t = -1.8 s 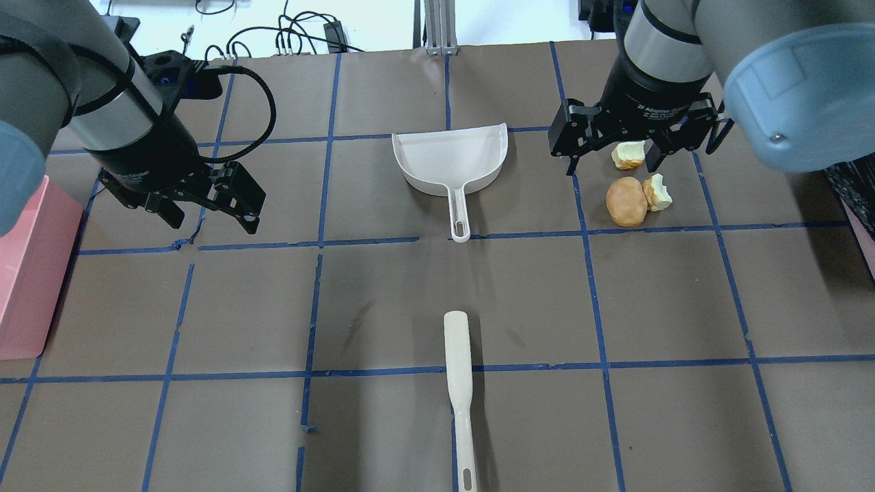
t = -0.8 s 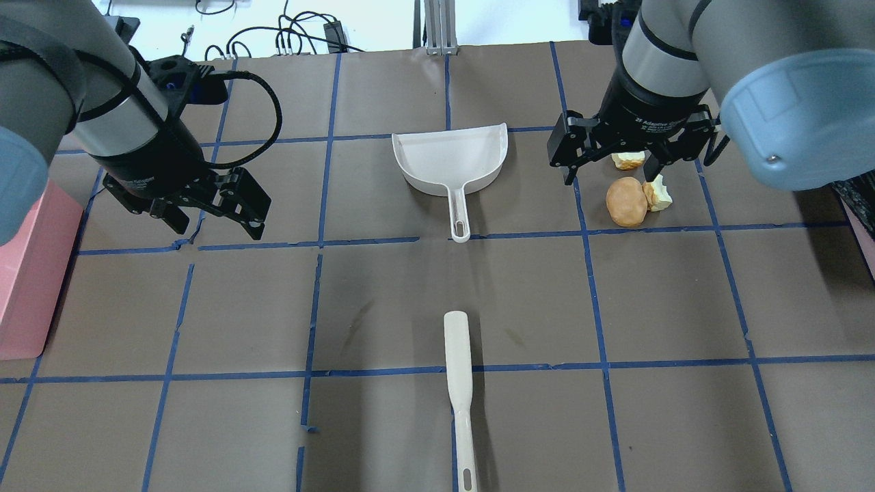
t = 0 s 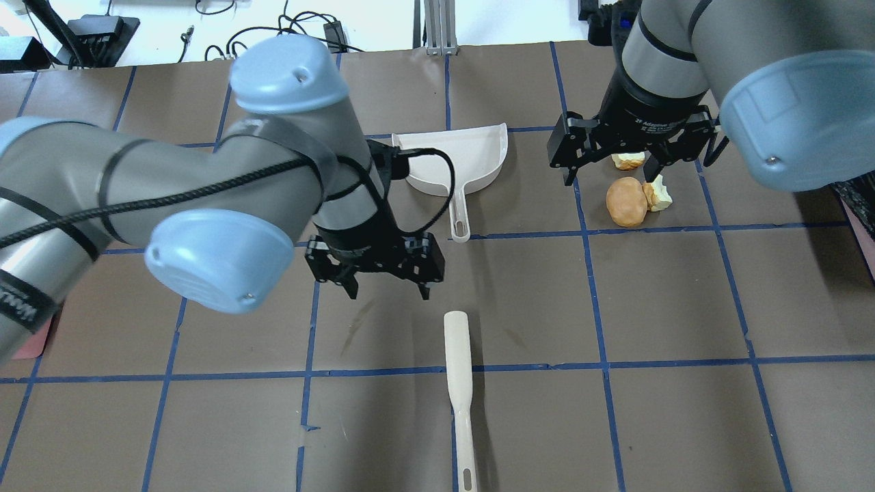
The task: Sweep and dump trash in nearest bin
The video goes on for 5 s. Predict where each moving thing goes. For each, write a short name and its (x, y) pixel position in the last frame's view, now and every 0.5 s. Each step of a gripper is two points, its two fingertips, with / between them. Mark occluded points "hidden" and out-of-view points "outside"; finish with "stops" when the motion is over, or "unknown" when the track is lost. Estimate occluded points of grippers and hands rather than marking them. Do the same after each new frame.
white hand brush: (461, 399) (461, 399) (461, 399) (461, 399) (461, 399) (461, 399) (461, 399) (463, 399) (464, 399) (465, 394) (455, 368)
robot's left gripper: (356, 295)/(422, 296) (420, 384)/(482, 387) (425, 422)/(485, 427) (434, 434)/(493, 435) (436, 450)/(496, 450) (439, 457)/(499, 457) (438, 457)/(498, 458) (445, 459)/(490, 459) (460, 460)/(477, 460) (463, 452)/(481, 451) (447, 431)/(467, 431)
robot's right gripper: (568, 180)/(643, 177) (569, 180)/(643, 177) (569, 180)/(643, 177) (569, 179)/(643, 177) (569, 179)/(644, 177) (569, 180)/(643, 177) (568, 180)/(642, 177) (568, 180)/(642, 177) (568, 180)/(642, 177) (569, 180)/(643, 176) (584, 173)/(653, 168)

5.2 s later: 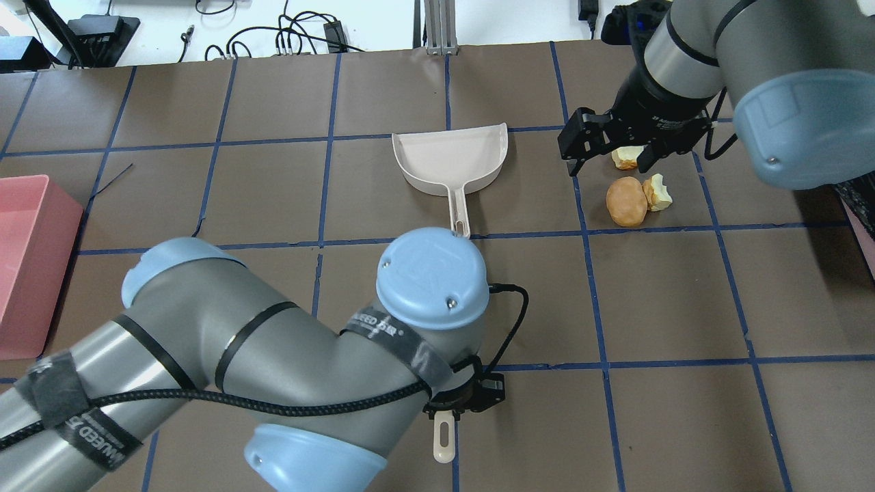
white hand brush: (446, 353) (370, 290) (333, 260) (301, 233) (312, 234) (314, 246) (313, 244) (329, 240) (393, 222) (483, 195) (568, 181)
white dustpan: (451, 169) (451, 169) (451, 169) (451, 169) (451, 169) (451, 169) (450, 158) (522, 131) (615, 126) (700, 141) (752, 158)
robot's left gripper: (434, 412)/(454, 412) (361, 352)/(382, 352) (299, 301)/(317, 299) (293, 287)/(311, 284) (305, 289)/(323, 286) (307, 301)/(325, 298) (305, 300)/(323, 296) (308, 294)/(326, 292) (383, 265)/(401, 264) (483, 237)/(500, 236) (566, 230)/(582, 229)
robot's right gripper: (570, 171)/(634, 169) (515, 186)/(570, 180) (451, 201)/(502, 194) (433, 216)/(482, 210) (437, 221)/(483, 216) (449, 218)/(468, 216) (451, 210)/(469, 208) (530, 168)/(548, 164) (693, 155)/(709, 145) (828, 154)/(832, 138) (854, 137)/(848, 122)

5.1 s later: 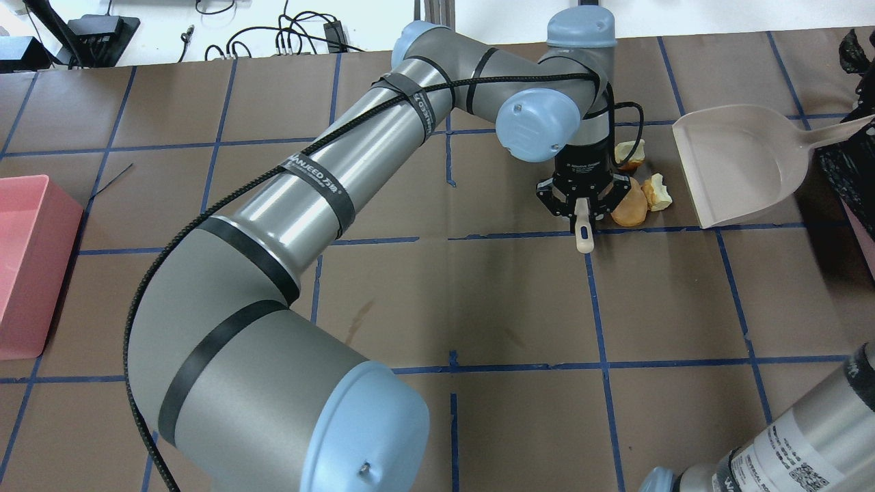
white hand brush: (580, 182) (603, 199) (627, 215) (660, 224) (690, 212) (715, 211) (639, 181) (598, 166) (613, 181) (648, 200) (679, 217)
white dustpan: (752, 161) (747, 164) (742, 168) (733, 167) (724, 163) (720, 163) (718, 160) (714, 157) stops
round brown bread roll: (629, 202) hidden hidden hidden hidden hidden (700, 194) (688, 190) (685, 190) hidden hidden
pale bread chunk with crust: (658, 193) (666, 194) (674, 195) hidden hidden hidden hidden (653, 169) (652, 168) hidden hidden
robot's left gripper: (574, 231)/(590, 230) (593, 241)/(609, 239) (621, 265)/(637, 264) (658, 272)/(675, 270) (688, 259)/(706, 257) (713, 259)/(732, 257) (629, 228)/(646, 226) (583, 214)/(598, 211) (610, 234)/(625, 231) (643, 259)/(659, 257) (678, 264)/(695, 263)
robot's right gripper: (852, 137)/(845, 123) (837, 143)/(829, 129) (828, 143)/(821, 129) (818, 144)/(810, 131) (810, 145)/(803, 131) (809, 144)/(802, 131) (806, 144)/(801, 131) (798, 148)/(794, 134) (792, 148)/(788, 135) stops

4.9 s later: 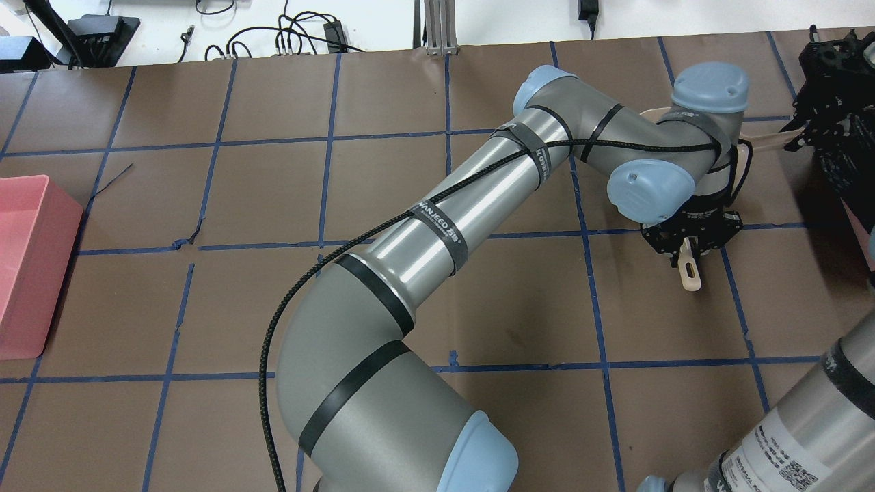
white hand brush: (680, 217) (678, 212) (669, 206) (572, 207) (475, 208) (424, 307) (426, 342) (443, 341) (444, 352) (445, 363) (449, 375)
white dustpan: (708, 157) (708, 157) (713, 156) (778, 135) (843, 114) hidden hidden hidden hidden hidden hidden
robot's left gripper: (674, 263)/(691, 262) (705, 268)/(723, 268) (662, 248)/(679, 248) (559, 212)/(576, 211) (467, 249)/(485, 247) (415, 371)/(434, 368) (416, 409)/(434, 406) (440, 391)/(457, 390) (434, 408)/(451, 409) (436, 416)/(453, 415) (439, 430)/(456, 429)
robot's right gripper: (788, 146)/(784, 133) (788, 146)/(784, 132) (789, 144)/(785, 131) (824, 136)/(821, 121) outside outside outside outside outside outside outside

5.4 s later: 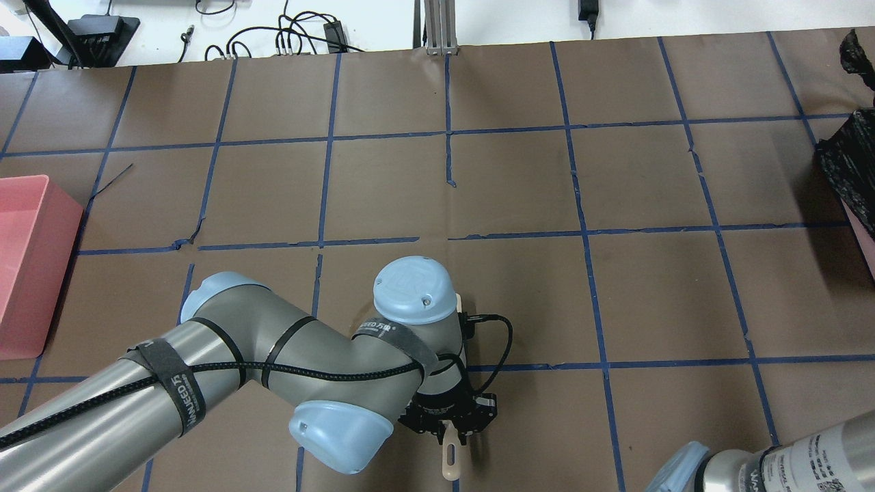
white hand brush: (451, 383) (453, 393) (455, 398) (460, 398) stops
white dustpan: hidden (831, 144) (780, 131) (721, 120) (658, 124) (592, 133) (525, 142) (463, 152) (446, 162) (444, 169) (448, 170)
robot's left gripper: (444, 440)/(462, 439) (444, 450)/(462, 450) (444, 454)/(462, 454) (439, 453)/(467, 453) (426, 430)/(487, 430) (403, 334)/(468, 335) (299, 234)/(363, 237) (172, 186)/(238, 190) (125, 163)/(193, 168) (129, 160)/(197, 166) (134, 162)/(201, 170)
robot's right gripper: outside outside outside (796, 152)/(810, 143) (726, 146)/(743, 140) (620, 152)/(639, 150) (550, 171)/(569, 170) (471, 195)/(490, 193) (445, 214)/(462, 211) (445, 222)/(462, 219) (444, 221)/(471, 217)

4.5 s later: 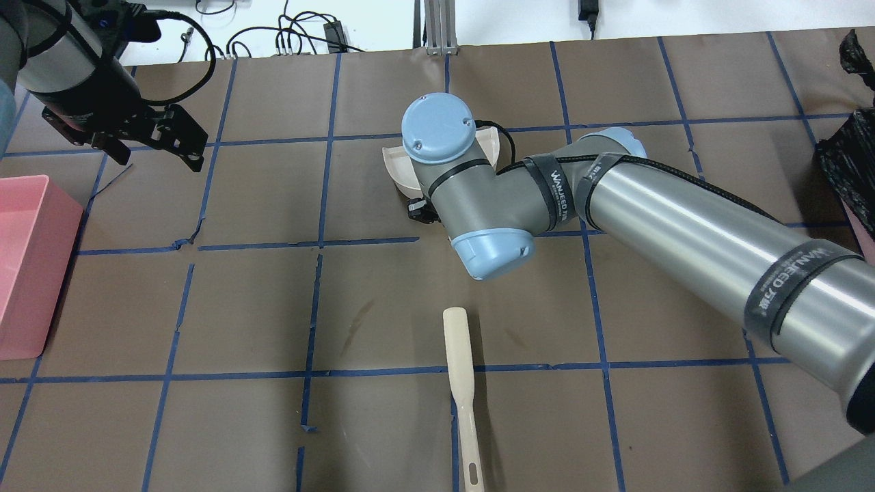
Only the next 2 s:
robot's left gripper: (130, 160)/(197, 166) (135, 162)/(201, 170) (140, 164)/(206, 172) (175, 164)/(238, 170) (207, 173)/(273, 170)
robot's right gripper: (446, 222)/(463, 219) (443, 221)/(472, 216) (455, 192)/(503, 186) (536, 164)/(597, 166) (575, 161)/(643, 156)

